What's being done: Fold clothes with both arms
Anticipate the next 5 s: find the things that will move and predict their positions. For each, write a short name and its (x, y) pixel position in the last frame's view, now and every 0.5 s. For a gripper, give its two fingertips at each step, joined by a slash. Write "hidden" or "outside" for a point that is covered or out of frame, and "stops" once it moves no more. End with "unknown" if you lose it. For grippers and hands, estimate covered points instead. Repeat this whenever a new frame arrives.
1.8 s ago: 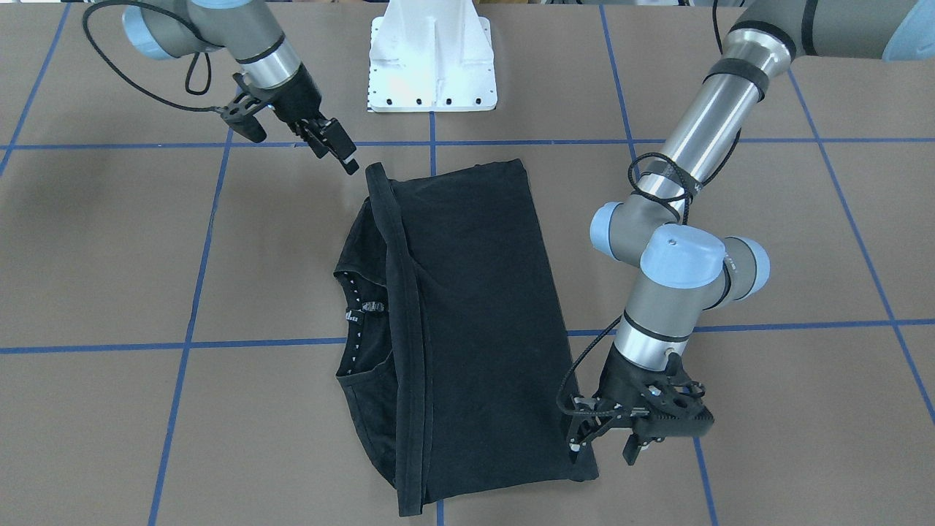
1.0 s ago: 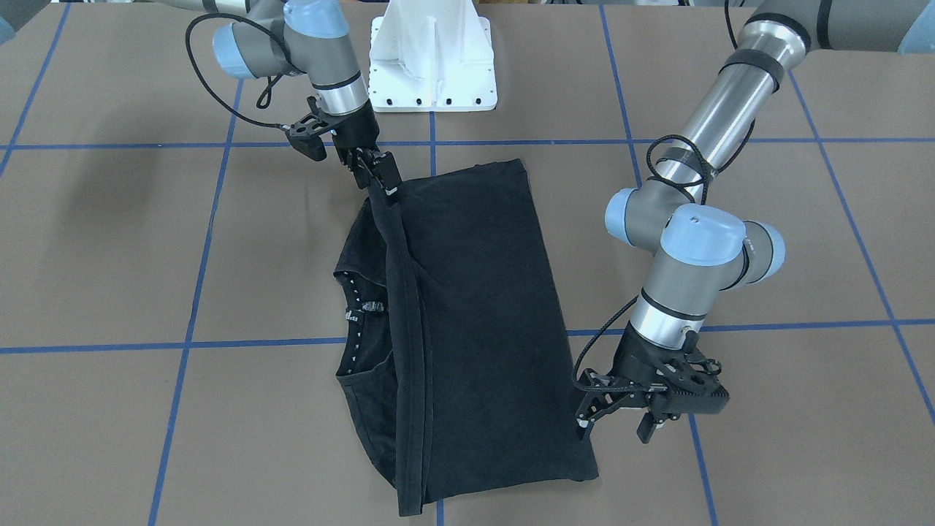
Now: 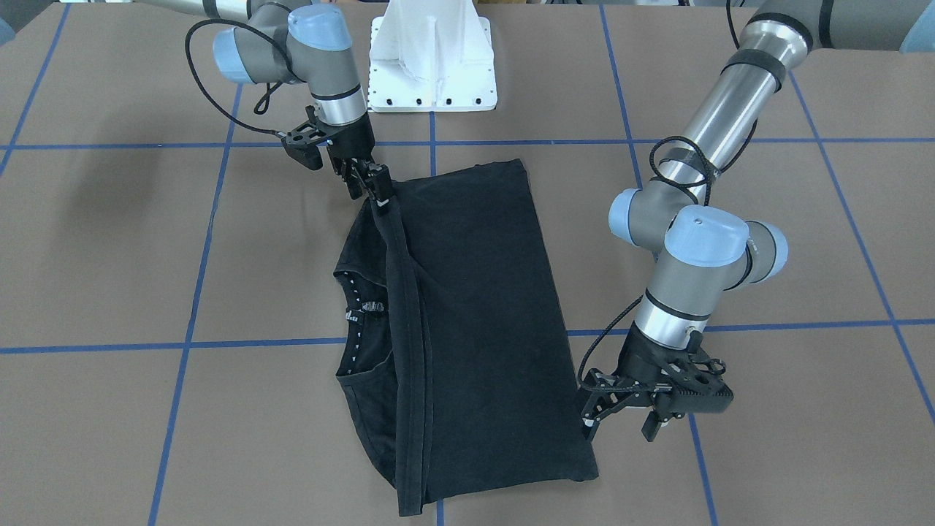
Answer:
black T-shirt: (459, 335) (459, 335) (459, 335) (459, 335) (456, 329) (453, 324) (447, 318) (441, 311) stops
robot's left gripper: (644, 438)/(588, 437) (648, 436)/(593, 436) (651, 435)/(596, 435) (653, 435)/(599, 434) (659, 423)/(604, 422) (650, 342)/(607, 341) (589, 210)/(561, 207) (529, 152)/(504, 155) (501, 135)/(478, 138) (502, 139)/(483, 143) (502, 144)/(487, 147)
robot's right gripper: (384, 218)/(359, 202) (383, 218)/(360, 204) (380, 219)/(363, 208) (375, 214)/(374, 213) (373, 206)/(373, 206) (366, 189)/(366, 189) (356, 178)/(355, 177) (353, 173)/(353, 172) stops

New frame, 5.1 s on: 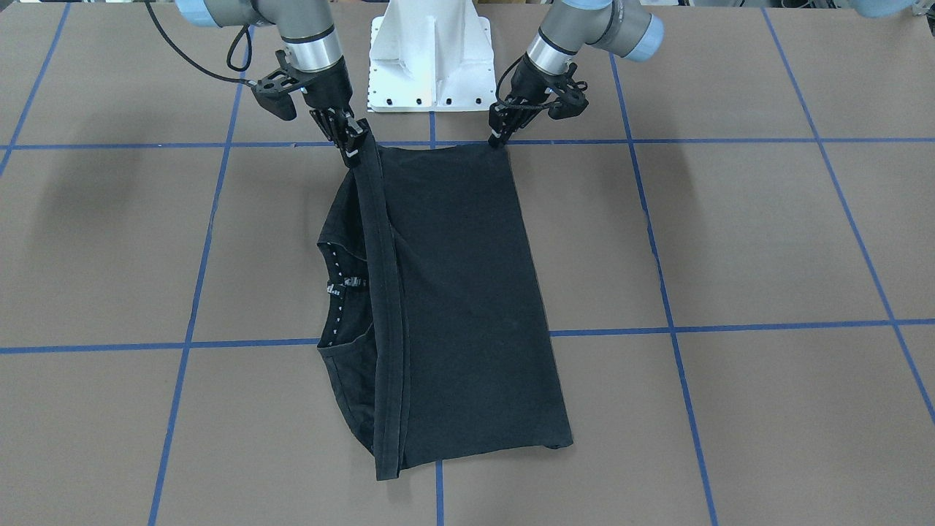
black T-shirt: (438, 308) (436, 305) (431, 297) (424, 285) (425, 306) (426, 323) (426, 328) stops
robot's left gripper: (500, 145)/(489, 147) (492, 142)/(492, 142) (485, 101)/(484, 101) (499, 141)/(499, 141) (519, 221)/(519, 221) (553, 339)/(551, 340) (612, 394)/(579, 409) (642, 394)/(595, 400) (787, 369)/(731, 354) outside/(921, 279) outside
robot's right gripper: (354, 170)/(354, 169) (355, 169)/(354, 169) (341, 140)/(341, 139) (328, 166)/(328, 166) (325, 257)/(325, 256) (338, 382)/(336, 380) (349, 480)/(308, 453) (306, 496)/(250, 468) (112, 465)/(50, 461) outside outside

